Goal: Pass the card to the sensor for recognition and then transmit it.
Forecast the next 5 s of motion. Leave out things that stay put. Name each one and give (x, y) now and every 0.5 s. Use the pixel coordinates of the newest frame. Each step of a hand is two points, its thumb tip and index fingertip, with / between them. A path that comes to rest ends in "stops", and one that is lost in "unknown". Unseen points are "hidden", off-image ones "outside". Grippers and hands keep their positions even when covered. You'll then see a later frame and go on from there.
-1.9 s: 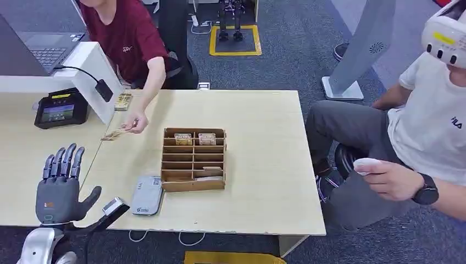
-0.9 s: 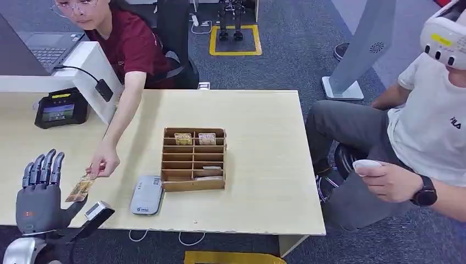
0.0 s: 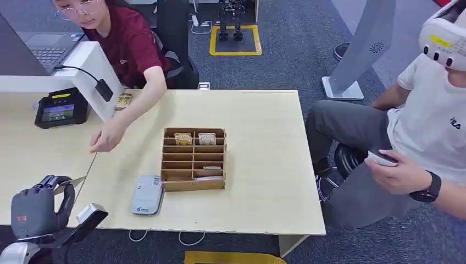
yellow printed card: (70, 185) (93, 185) (98, 187) (108, 189) (116, 191) (123, 192) (129, 193) (136, 194) (143, 192) (147, 190) (149, 189)
yellow printed card: (123, 101) (124, 99) (132, 98) (157, 142) (176, 163) (180, 165) (178, 170) (178, 172) (186, 176) (191, 180) (192, 181)
cardboard card organizer: (194, 160) (194, 160) (194, 160) (194, 160) (194, 160) (194, 160) (194, 160) (194, 160) (202, 164) (208, 167) (208, 168)
white VR controller: (384, 163) (379, 158) (355, 166) (350, 169) (345, 170) (341, 172) (339, 175) (337, 176) (339, 164) (345, 148) (347, 136)
left robot hand: (70, 186)/(66, 179) (89, 187)/(82, 180) (93, 188)/(87, 180) (106, 190)/(99, 184) (115, 192)/(108, 187) (121, 193)/(114, 189) (127, 194)/(121, 191) (134, 195)/(127, 192) (140, 193)/(133, 188) (144, 190)/(136, 185) (146, 190)/(138, 184)
right-side hand of person in red shirt: (92, 143)/(91, 152) (128, 96)/(129, 101) (135, 88)/(138, 93) (161, 133)/(160, 141) (175, 155)/(175, 164) (176, 148)/(178, 161) (169, 154)/(173, 167) (159, 130)/(161, 141) (170, 127)/(173, 129) (178, 137)/(184, 135) (176, 125)/(183, 134)
headset wearer's hand: (380, 151)/(366, 161) (376, 147)/(361, 155) (350, 157)/(339, 166) (345, 160)/(335, 170) (339, 161)/(331, 171) (335, 164)/(328, 174) (333, 166)/(326, 176) (331, 168)/(325, 178) (335, 158)/(327, 168) (342, 140)/(330, 149) (344, 124)/(328, 133)

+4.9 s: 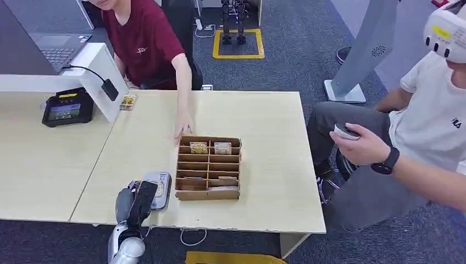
yellow printed card: (149, 189) (150, 188) (148, 188) (107, 149) (62, 110) (61, 103) (71, 104) (89, 98) (113, 96) (122, 98) (123, 98)
white VR controller: (349, 137) (344, 139) (343, 141) (376, 113) (349, 116) (331, 117) (319, 117) (339, 114) (380, 112) (395, 111) (383, 113)
left robot hand: (146, 190)/(138, 184) (146, 190)/(138, 184) (145, 188)/(137, 184) (105, 150)/(96, 144) (59, 112)/(46, 106) (60, 107)/(52, 100) (74, 109)/(71, 103) (81, 112)/(77, 86) (107, 135)/(102, 91) (137, 185)/(142, 137) (160, 209)/(170, 162)
right-side hand of person in red shirt: (175, 137)/(183, 136) (174, 123)/(180, 131) (169, 118)/(177, 126) (167, 116)/(174, 124) (137, 100)/(138, 109) (106, 95)/(106, 104) (76, 94)/(76, 102) (91, 90)/(92, 96) (111, 90)/(114, 95) (119, 87)/(121, 92) (125, 50)/(117, 51)
headset wearer's hand: (347, 125)/(331, 133) (340, 127)/(325, 136) (339, 129)/(325, 138) (377, 99)/(357, 107) (350, 103)/(334, 107) (332, 104)/(318, 105) (320, 100)/(307, 101) (339, 101)/(325, 103) (380, 102)/(367, 105) (396, 103)/(382, 106) (383, 105)/(368, 109)

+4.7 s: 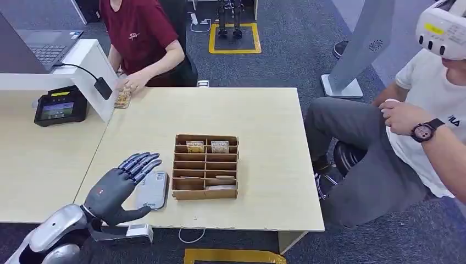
yellow printed card: (190, 180) (190, 180) (190, 180) (190, 180) (190, 180) (190, 180) (190, 180) (190, 180) (189, 182) (189, 184) (178, 178)
white VR controller: (393, 110) (376, 114) (368, 119) (368, 114) (359, 117) (352, 121) (352, 121) (353, 121) (359, 117) (369, 111) (386, 101)
left robot hand: (149, 209)/(160, 162) (168, 209)/(176, 162) (167, 208)/(177, 159) (169, 206)/(177, 160) (180, 202)/(182, 157) (183, 201)/(185, 157) (185, 202)/(187, 158) (187, 203)/(189, 159) (187, 199)/(189, 165) (185, 194)/(188, 174) (173, 180)/(176, 172)
right-side hand of person in red shirt: (120, 86)/(122, 91) (129, 26)/(113, 24) (122, 18)/(109, 18) (120, 21)/(105, 21) (126, 23)/(107, 20) (123, 28)/(107, 18) (119, 24)/(102, 23) (115, 20)/(97, 27) (116, 23)/(100, 30) (120, 29)/(108, 33) (123, 35)/(114, 37)
left-side hand of person in red shirt: outside (122, 18)/(111, 14) (119, 20)/(109, 20) (115, 21)/(104, 23) (113, 23)/(102, 22) (112, 24)/(100, 22) (113, 25)/(103, 24) (115, 27)/(106, 25) (117, 29)/(109, 29) (120, 32)/(112, 34) (120, 36)/(114, 40)
headset wearer's hand: (393, 103)/(379, 106) (376, 107)/(361, 111) (370, 111)/(354, 116) (370, 108)/(354, 111) (361, 110)/(346, 114) (353, 115)/(339, 119) (354, 115)/(340, 119) (355, 115)/(342, 119) (361, 111)/(347, 116) (371, 105)/(355, 109) (388, 94)/(371, 98)

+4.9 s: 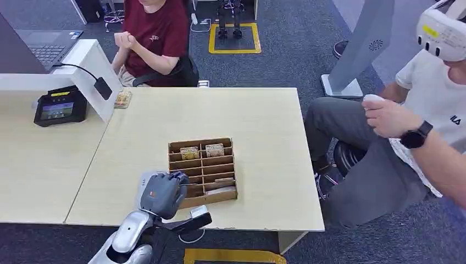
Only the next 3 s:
yellow printed card: (188, 186) (141, 144) (84, 101) (54, 63) (97, 53) (131, 71) (133, 83)
white VR controller: (376, 106) (423, 80) (415, 79) (346, 103) (325, 106) (331, 121) (338, 140)
left robot hand: (184, 189)/(187, 181) (129, 143)/(131, 135) (63, 98)/(66, 90) (34, 61)/(36, 52) (88, 52)/(88, 41) (130, 69)/(127, 49) (138, 82)/(132, 46)
right-side hand of person in red shirt: (124, 34)/(115, 35) (118, 42)/(111, 46) (119, 50)/(112, 55) (125, 58)/(117, 68) (130, 62)/(122, 76) (136, 66)/(130, 76) (135, 77)/(130, 83)
left-side hand of person in red shirt: (122, 34)/(115, 38) (115, 42)/(107, 46) (113, 48)/(106, 55) (119, 58)/(114, 67) (122, 69)/(119, 76) outside outside
headset wearer's hand: (379, 100)/(362, 104) (424, 72)/(406, 77) (416, 69)/(397, 75) (349, 92)/(332, 99) (330, 96)/(313, 101) (334, 111)/(317, 116) (342, 129)/(324, 135)

